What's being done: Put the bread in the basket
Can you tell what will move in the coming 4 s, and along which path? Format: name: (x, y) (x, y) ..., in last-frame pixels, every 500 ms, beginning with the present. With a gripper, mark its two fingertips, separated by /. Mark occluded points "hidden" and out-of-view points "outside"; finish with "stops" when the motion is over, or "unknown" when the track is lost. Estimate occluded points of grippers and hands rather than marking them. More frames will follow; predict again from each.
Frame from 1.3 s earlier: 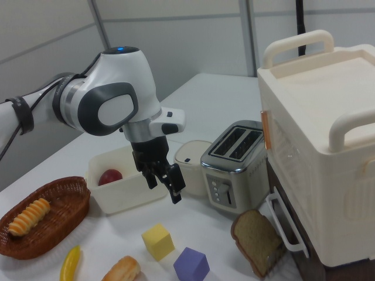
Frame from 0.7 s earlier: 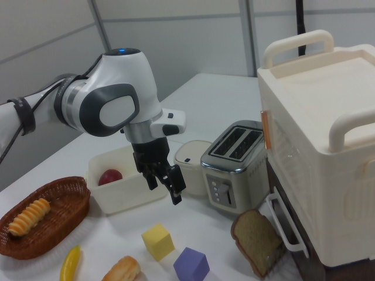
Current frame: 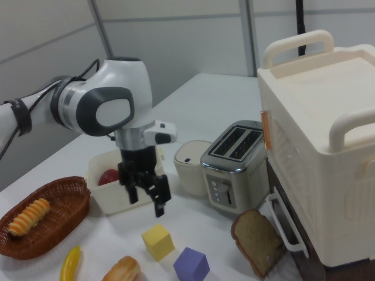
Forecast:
golden bread roll: (121, 273) (122, 274) (122, 274) (110, 249) (94, 215) (79, 212) (64, 212) (59, 212) (59, 212)
gripper: (160, 215)/(137, 203) (130, 246)/(105, 237) (125, 271)/(100, 263) outside/(116, 278) (106, 225)/(101, 223) (54, 200)/(52, 199) (57, 208)/(50, 202) (74, 193)/(63, 185) (140, 196)/(124, 183)

